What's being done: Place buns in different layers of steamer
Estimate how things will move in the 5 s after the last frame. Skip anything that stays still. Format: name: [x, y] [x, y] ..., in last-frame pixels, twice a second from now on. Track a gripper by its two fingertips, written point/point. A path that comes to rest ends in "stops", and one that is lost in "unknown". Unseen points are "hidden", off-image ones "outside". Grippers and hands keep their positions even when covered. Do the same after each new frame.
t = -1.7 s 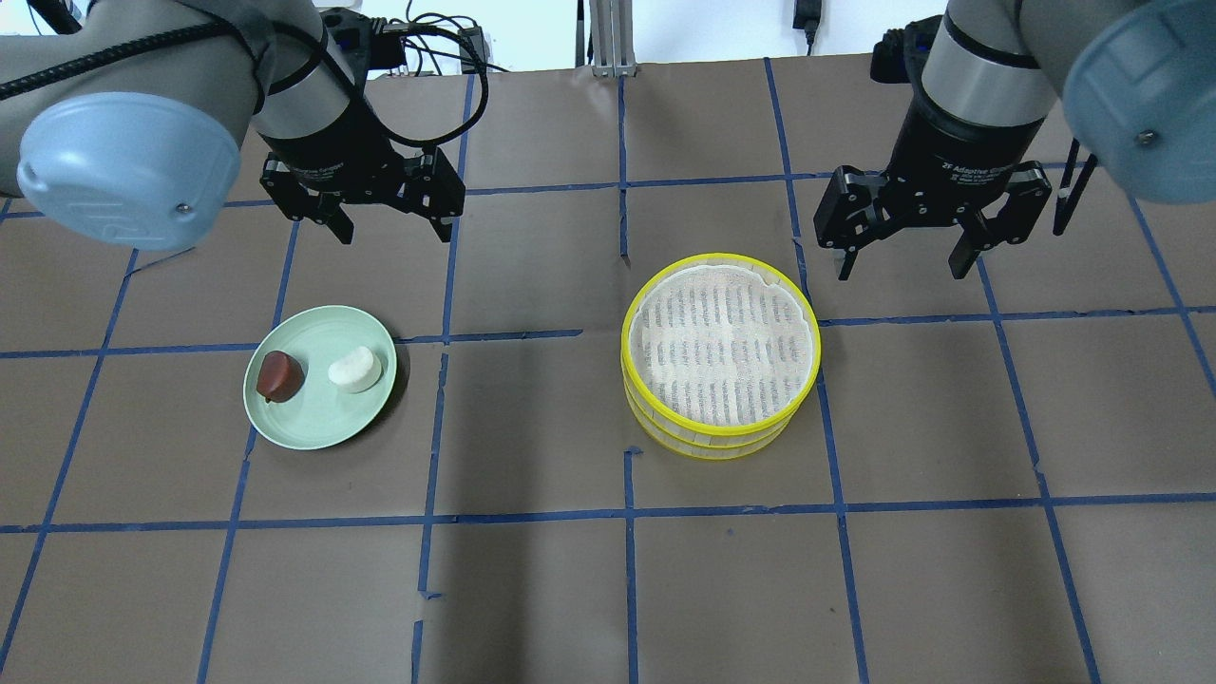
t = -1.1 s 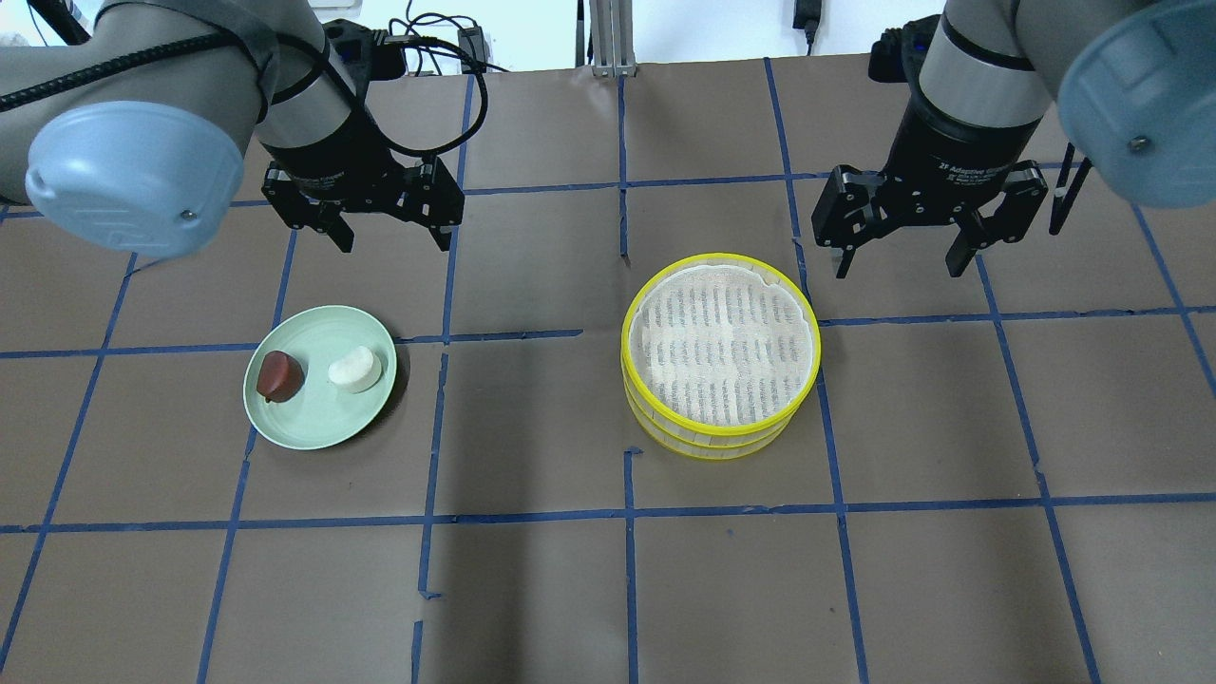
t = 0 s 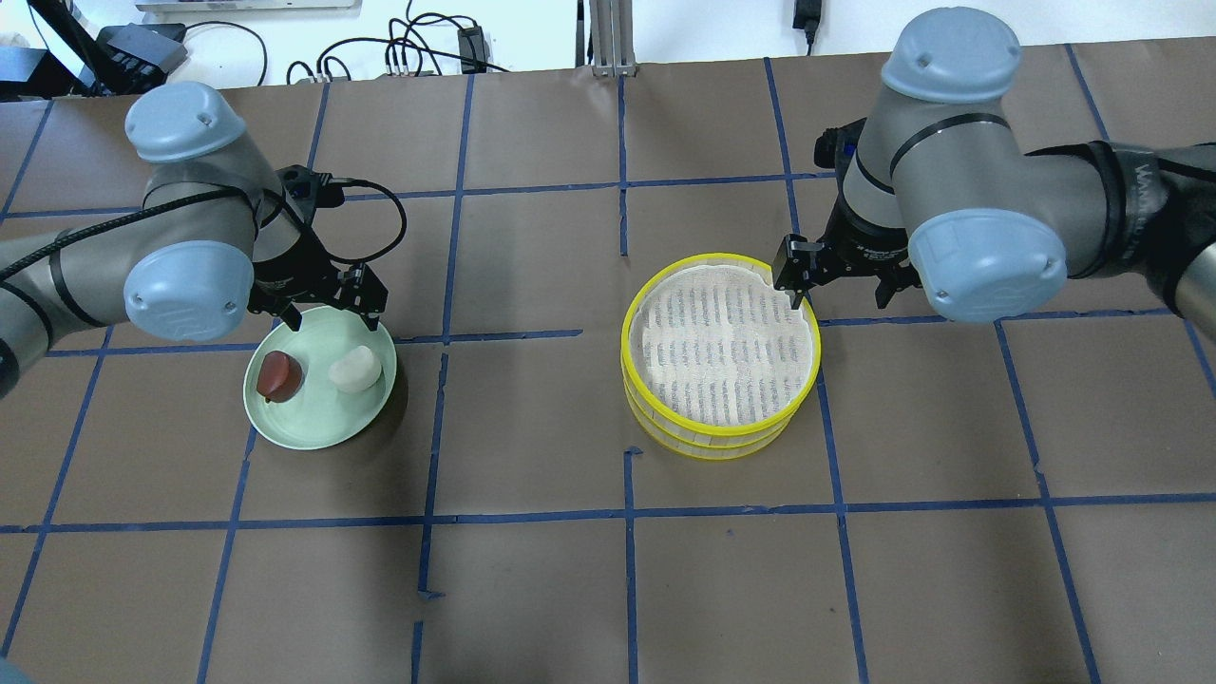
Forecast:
white bun: [353, 369] [353, 369] [358, 361] [363, 353] [369, 344] [523, 329] [650, 323] [707, 310] [711, 312] stops
yellow steamer layer: [722, 348] [722, 348] [732, 337] [744, 325] [756, 313] [848, 292] [891, 284] [890, 287] [888, 287] [865, 289] [812, 299]
robot's left gripper: [303, 326]/[373, 325] [323, 355]/[385, 356] [344, 371]/[382, 372] [355, 367]/[363, 367] [371, 342]/[379, 342] [513, 322]/[520, 321] [656, 318]/[662, 316] [679, 318]/[720, 300] [662, 317]/[723, 291] [651, 315]/[714, 290] [489, 291]/[552, 276]
robot's right gripper: [799, 300]/[878, 299] [794, 326]/[864, 326] [805, 337]/[847, 338] [829, 334]/[836, 334] [853, 309]/[861, 309] [954, 270]/[962, 270] [1000, 270]/[1008, 269] [996, 271]/[1004, 271] [993, 272]/[1002, 271] [990, 272]/[999, 271] [908, 288]/[916, 288]

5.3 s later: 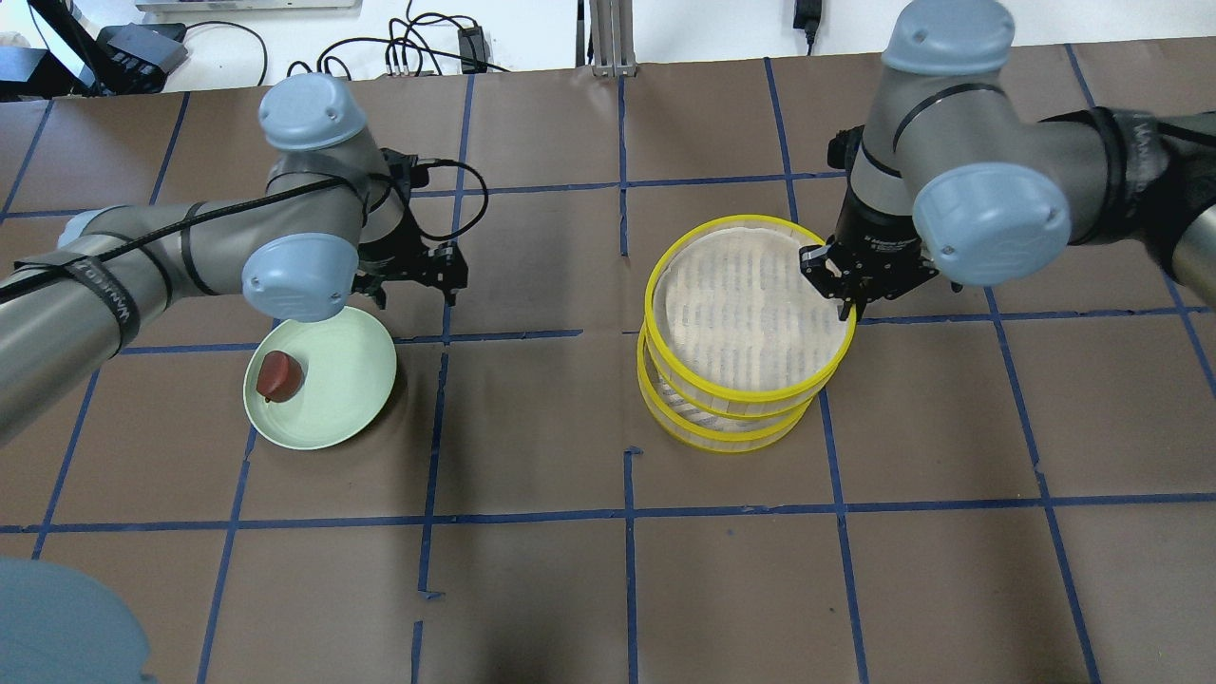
brown bun: [279, 376] [279, 376] [283, 379] [287, 381] [287, 378] [287, 375] [293, 364] [381, 326] [543, 303] [677, 327] [754, 375]
yellow steamer layer: [749, 315] [737, 331] [732, 339] stops
robot's left gripper: [386, 305]/[450, 301] [274, 358]/[336, 363] [275, 379]/[311, 381] [292, 382]/[298, 383] [290, 377]/[294, 377] [288, 373]/[292, 374] [287, 367]/[291, 367] [358, 317]/[362, 317] [560, 293]/[564, 292] [683, 321]/[690, 319] [659, 314]/[721, 296]
robot's right gripper: [848, 312]/[855, 312] [827, 335]/[834, 335] [825, 339]/[832, 339] [828, 334]/[835, 335] [826, 327]/[834, 327] [827, 335]/[836, 335] [825, 340]/[841, 341] [814, 311]/[879, 313] [825, 284]/[912, 287] [839, 266]/[932, 269] [851, 260]/[949, 261]

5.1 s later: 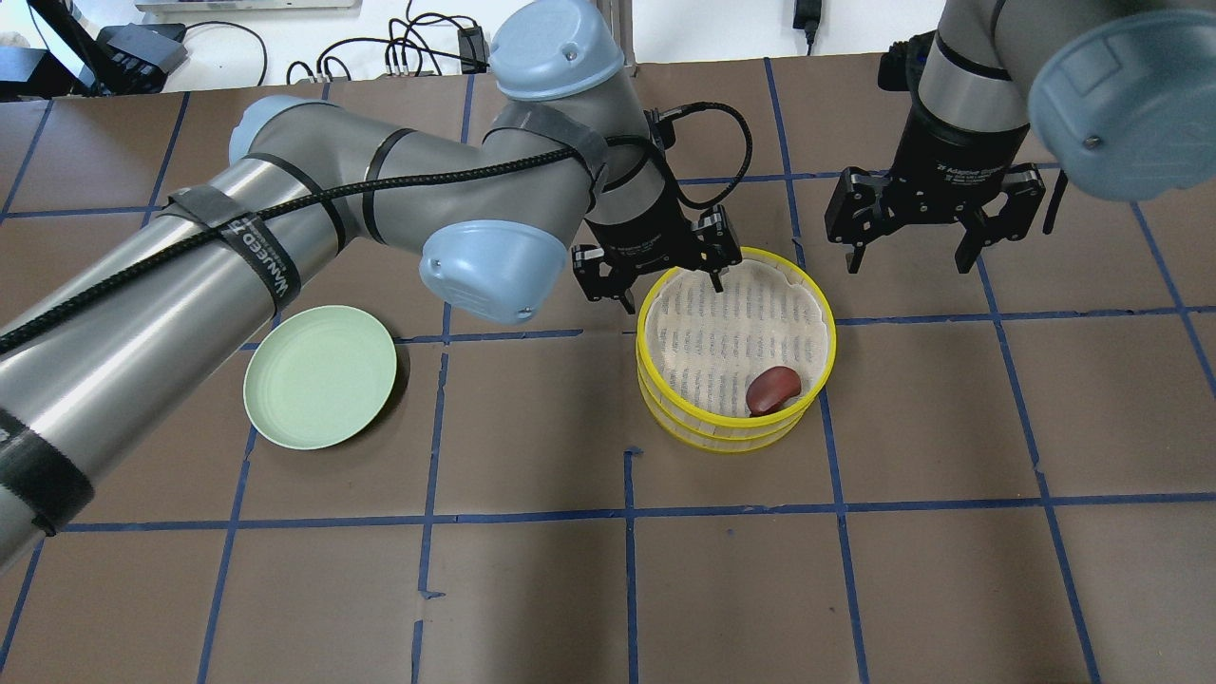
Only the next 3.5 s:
robot's left gripper: [641, 305]/[708, 288] [458, 259]/[549, 250] [273, 243]/[368, 242] [271, 244]/[366, 238] [300, 247]/[394, 237] stops

